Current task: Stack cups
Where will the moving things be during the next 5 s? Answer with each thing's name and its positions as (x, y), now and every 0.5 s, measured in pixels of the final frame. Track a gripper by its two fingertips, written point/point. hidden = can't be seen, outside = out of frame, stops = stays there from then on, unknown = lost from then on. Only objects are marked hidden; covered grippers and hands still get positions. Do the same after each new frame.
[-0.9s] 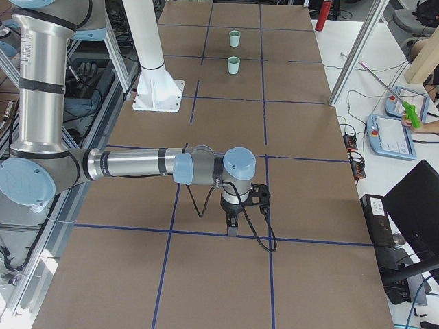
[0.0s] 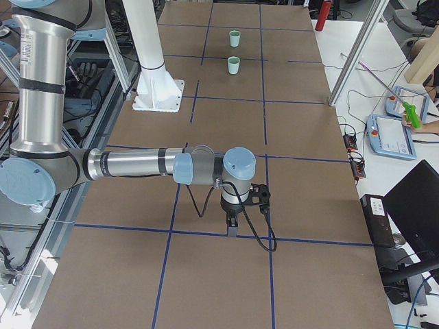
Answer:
mint green cup: (235, 38) (235, 38) (235, 38) (235, 38) (235, 38) (235, 38) (235, 38) (237, 32) (241, 24) (239, 33) (238, 41)
right gripper: outside outside outside (241, 20)/(241, 17) (238, 28)/(238, 24) (235, 35)/(235, 31) (236, 36)/(236, 33) (238, 28)/(238, 26) (240, 19)/(240, 18) (238, 27)/(238, 26) (237, 36)/(237, 34)

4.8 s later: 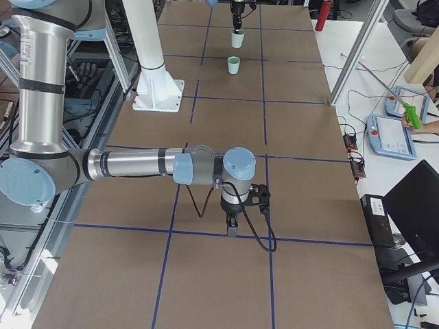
mint green cup: (237, 39) (238, 45) (239, 51) (237, 55) (235, 59) (233, 63) stops
right gripper: (237, 34)/(237, 32) (238, 40)/(238, 38) (239, 46)/(239, 44) (238, 47)/(237, 43) (238, 47)/(236, 43) (240, 45)/(237, 39) (255, 26)/(254, 22) outside outside outside outside

